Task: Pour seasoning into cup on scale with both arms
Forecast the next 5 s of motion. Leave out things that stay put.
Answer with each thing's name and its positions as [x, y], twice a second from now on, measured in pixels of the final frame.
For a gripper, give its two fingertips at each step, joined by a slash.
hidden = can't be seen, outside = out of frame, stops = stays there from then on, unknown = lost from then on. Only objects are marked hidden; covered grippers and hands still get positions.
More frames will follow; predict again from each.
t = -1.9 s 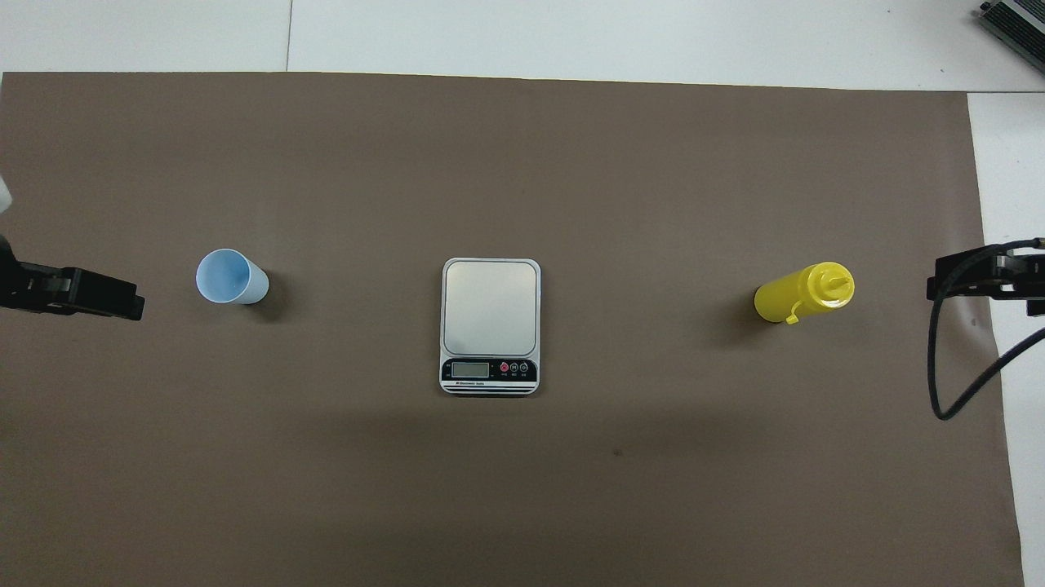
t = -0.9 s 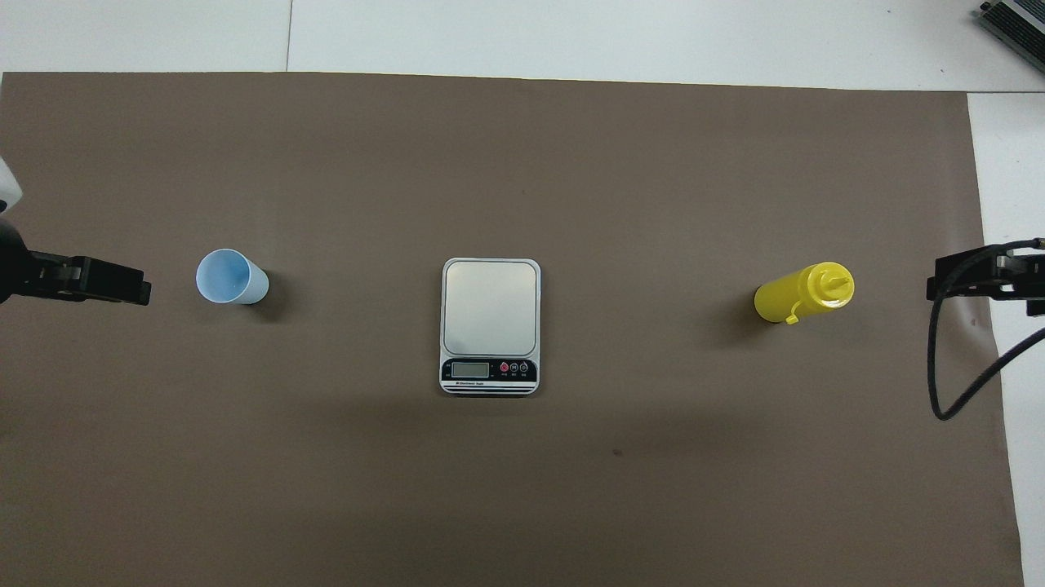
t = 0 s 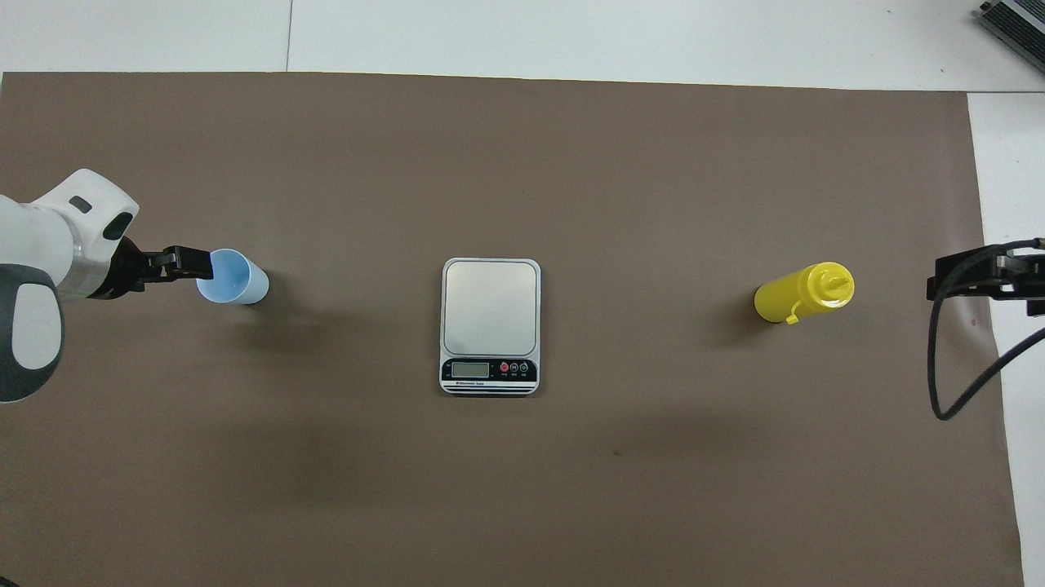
light blue cup: [232, 277] [232, 277] [232, 277] [234, 275] [269, 244] [361, 244] [464, 274] [490, 291] stops
robot's left gripper: [204, 267]/[139, 280] [220, 268]/[162, 289] [228, 275]/[187, 290] [213, 281]/[211, 282] [216, 248]/[213, 249] [349, 250]/[347, 251] [451, 283]/[448, 284] [470, 297]/[468, 298] [472, 298]/[469, 299] [479, 297]/[463, 299] [457, 259]/[395, 275]

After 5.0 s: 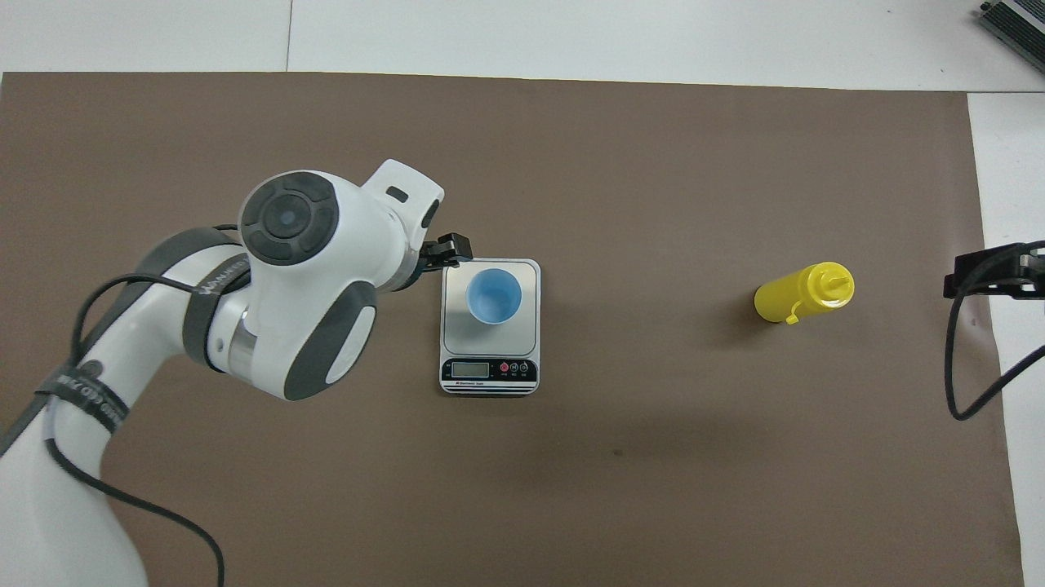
yellow squeeze bottle: [803, 293] [803, 293] [803, 293] [803, 293] [803, 293] [803, 293] [803, 293] [804, 293] [803, 272] [752, 239] [679, 201]
robot's left gripper: [450, 256]/[387, 273] [302, 249]/[228, 256] [165, 271]/[80, 268] [133, 274]/[44, 272] [112, 274]/[19, 273] [115, 265]/[23, 269] [114, 277]/[20, 280] stops
robot's right gripper: outside/[953, 287] outside/[961, 272] [1027, 252]/[949, 218] [954, 218]/[895, 177] [889, 250]/[846, 203] [846, 294]/[807, 247] [827, 311]/[790, 262] [812, 315]/[785, 270] [808, 294]/[795, 263] [754, 257]/[747, 227] [685, 224]/[685, 192]

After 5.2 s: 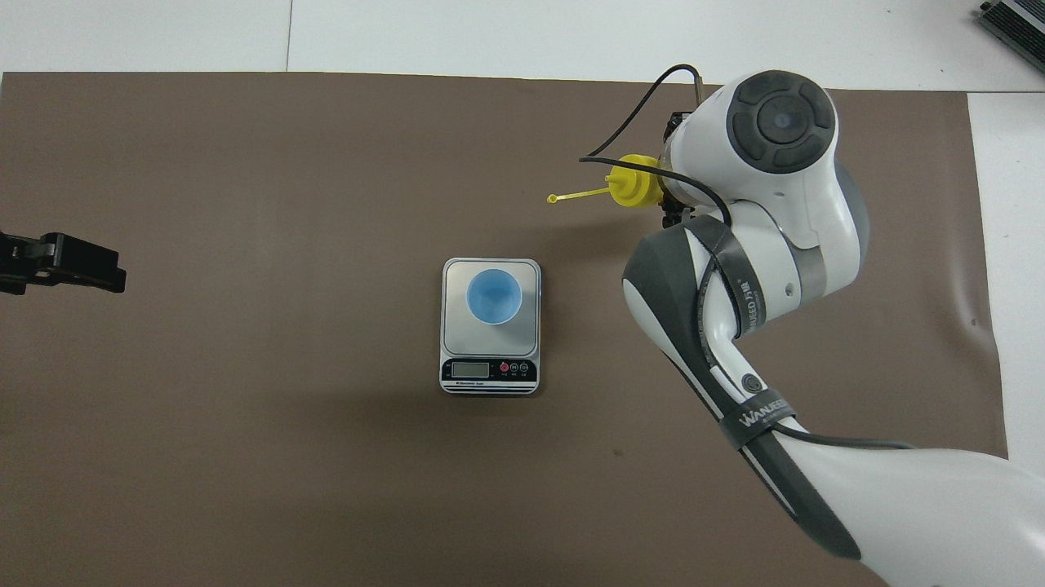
yellow squeeze bottle: [653, 184] [610, 158] [579, 165] [568, 179] [561, 186] [560, 180] [554, 172] [545, 169] [537, 169] [530, 156] [565, 127]
robot's right gripper: [665, 199]/[665, 165] [613, 163]/[611, 128] [583, 185]/[572, 157] [572, 191]/[556, 167] [564, 199]/[543, 180] [567, 193]/[544, 176] [563, 181]/[537, 168] [555, 177]/[526, 166] [543, 180]/[513, 170] [535, 165]/[508, 151] [564, 144]/[551, 115]

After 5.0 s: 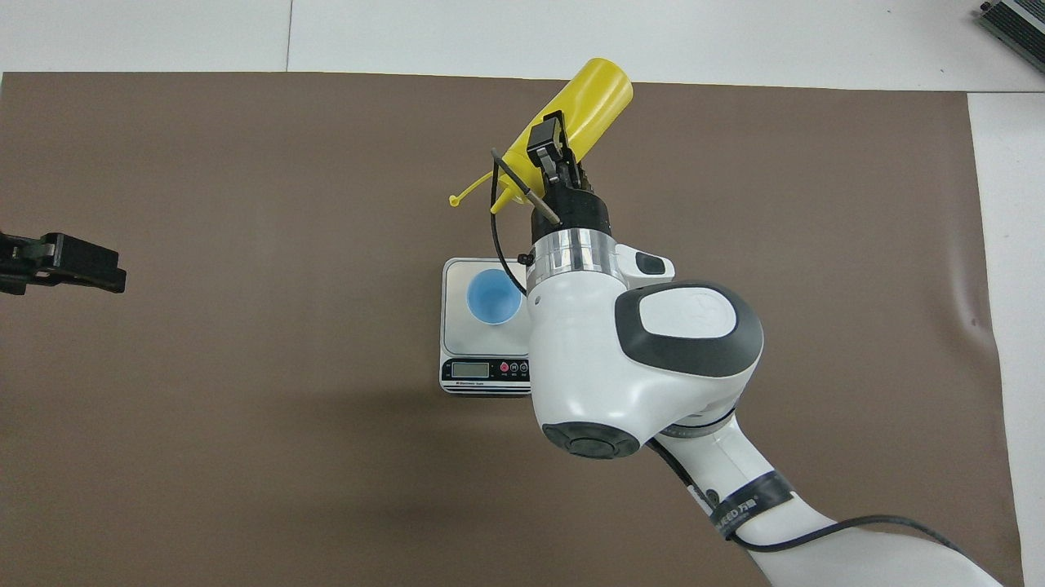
yellow squeeze bottle: [567, 127] [548, 124] [531, 119] [553, 119] [595, 122] [636, 147] [665, 192] [719, 247] [775, 278] [798, 299] [802, 306]
robot's right gripper: [567, 144]/[552, 116] [544, 139]/[542, 104] [529, 130]/[547, 92] [544, 136]/[572, 104] [583, 146]/[612, 120] [628, 176]/[651, 148] [669, 215]/[676, 180] [728, 255]/[715, 223] [774, 285]/[757, 257] [802, 312]/[786, 284] [800, 321]/[787, 293]

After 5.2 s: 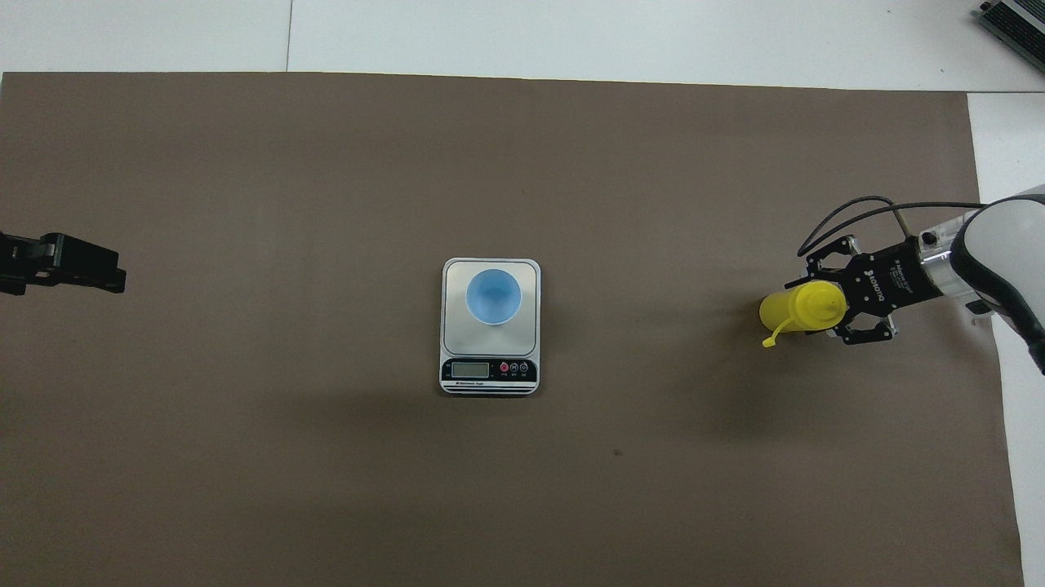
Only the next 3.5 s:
robot's right gripper: [805, 328]/[787, 289] [835, 326]/[806, 271] [909, 307]/[863, 263] [932, 285]/[869, 250] [904, 278]/[830, 256] [869, 290]/[787, 281] [889, 299]/[806, 289] [896, 295]/[813, 288]

